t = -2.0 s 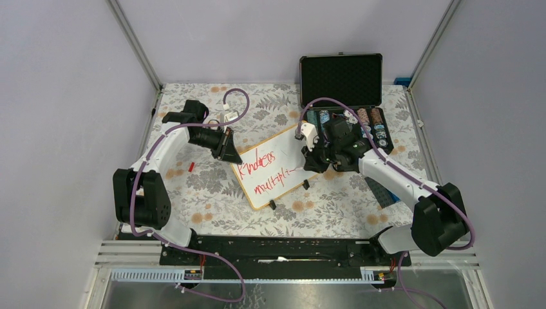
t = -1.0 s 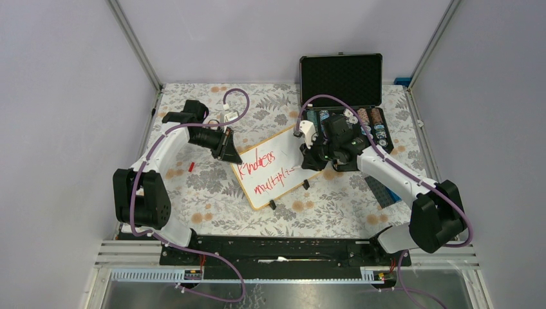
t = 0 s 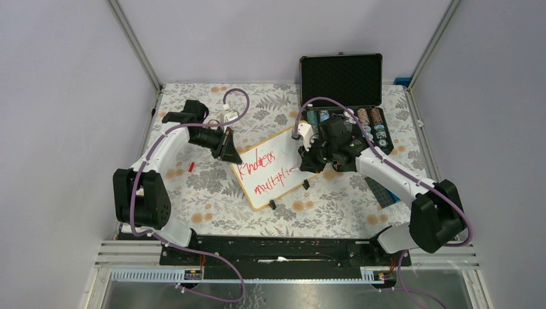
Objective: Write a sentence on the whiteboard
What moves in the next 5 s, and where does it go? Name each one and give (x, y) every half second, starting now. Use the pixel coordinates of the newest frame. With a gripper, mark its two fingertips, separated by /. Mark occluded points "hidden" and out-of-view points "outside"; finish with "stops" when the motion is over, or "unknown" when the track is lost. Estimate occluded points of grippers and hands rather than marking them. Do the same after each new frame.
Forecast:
white marker pen: (305, 166) (308, 166) (311, 167) (314, 164) (314, 160) (312, 158) (312, 159) (313, 163) (316, 165) stops
robot's right gripper: (301, 168)/(301, 167) (301, 171)/(302, 170) (305, 171)/(306, 169) (308, 166)/(309, 165) (310, 161)/(310, 160) (307, 160)/(308, 159) (306, 162)/(307, 161) (308, 165)/(308, 164) (311, 167)/(311, 166) (310, 170)/(311, 169) (309, 171)/(310, 170)

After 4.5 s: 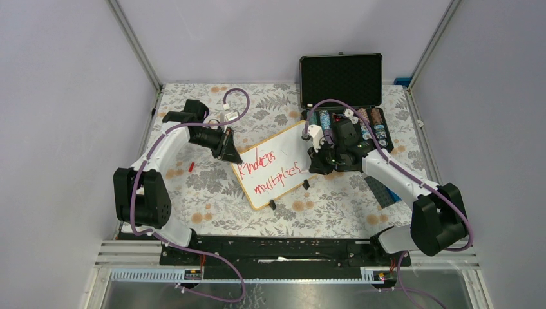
white marker pen: (317, 167) (319, 167) (321, 167) (320, 164) (318, 159) (315, 157) (313, 157) (311, 158) stops
red marker cap: (191, 166) (191, 166) (191, 166) (191, 166) (191, 166) (191, 166) (191, 166) (192, 166) (195, 162) (196, 159) (223, 160)
robot's left gripper: (242, 162)/(243, 162) (242, 162)/(243, 162) (242, 162)/(243, 162) (242, 161)/(243, 162) (242, 158)/(245, 161) (199, 135)/(207, 138) (184, 169)/(192, 169) (185, 168)/(192, 169) (192, 165)/(196, 166) (192, 152)/(193, 152) (243, 132)/(244, 133)
robot's right gripper: (310, 170)/(311, 169) (310, 171)/(310, 170) (314, 169)/(315, 168) (313, 166)/(314, 165) (312, 161)/(313, 160) (310, 158)/(310, 157) (309, 158)/(309, 157) (308, 158)/(309, 157) (308, 158)/(309, 157) (308, 153)/(308, 152) (307, 141)/(307, 140)

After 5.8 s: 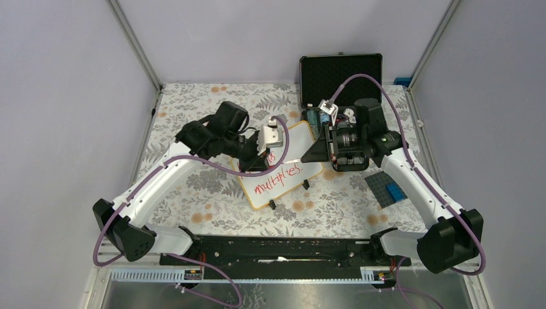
white marker pen: (301, 160) (298, 168) (296, 170) (295, 171) (293, 171) (292, 172) (292, 171) (295, 168) (295, 165) (295, 147) (293, 141)
red marker cap: (267, 163) (270, 169) (271, 172) (272, 175) (272, 176) (273, 177) (274, 177) (278, 172) (278, 168) (278, 148) (275, 141)
robot's left gripper: (269, 169)/(269, 170) (268, 170)/(268, 171) (269, 173)/(269, 174) (269, 176)/(269, 177) (270, 176)/(270, 177) (271, 178)/(271, 179) (270, 178)/(271, 179) (276, 173)/(276, 174) (277, 171)/(277, 174) (262, 125)/(266, 138) (265, 133)/(266, 143)
robot's right gripper: (301, 159)/(301, 159) (298, 166)/(298, 166) (296, 168)/(296, 168) (296, 169)/(296, 168) (295, 169)/(295, 169) (293, 170)/(293, 169) (292, 170)/(292, 169) (290, 169)/(290, 168) (288, 168)/(288, 167) (291, 141)/(292, 141) (291, 137)/(291, 137)

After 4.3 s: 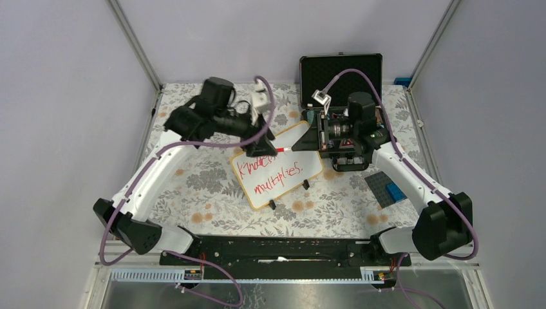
white marker pen: (296, 149) (293, 143) (292, 141) (293, 146) (293, 148) (290, 152) (293, 154) (293, 154) (253, 128) (216, 124) (208, 144)
red marker cap: (279, 150) (276, 143) (275, 141) (276, 146) (276, 149) (272, 153) hidden hidden hidden (208, 139) (203, 157)
robot's left gripper: (274, 138)/(278, 152) (263, 130)/(265, 142) (271, 140)/(272, 147) (275, 146)/(275, 147) (275, 151)/(275, 152) (272, 140)/(274, 150) (276, 154)/(279, 169) (280, 163)/(280, 165) (252, 136)/(253, 137) (212, 128)/(213, 128) (207, 158)/(209, 158)
robot's right gripper: (291, 148)/(292, 148) (291, 138)/(291, 138) (289, 140)/(289, 140) (288, 144)/(288, 144) (287, 148)/(287, 148) (283, 152)/(283, 152) (283, 160)/(283, 159) (283, 160)/(283, 160) (299, 134)/(304, 133) (320, 131)/(330, 128) (322, 141)/(335, 137)

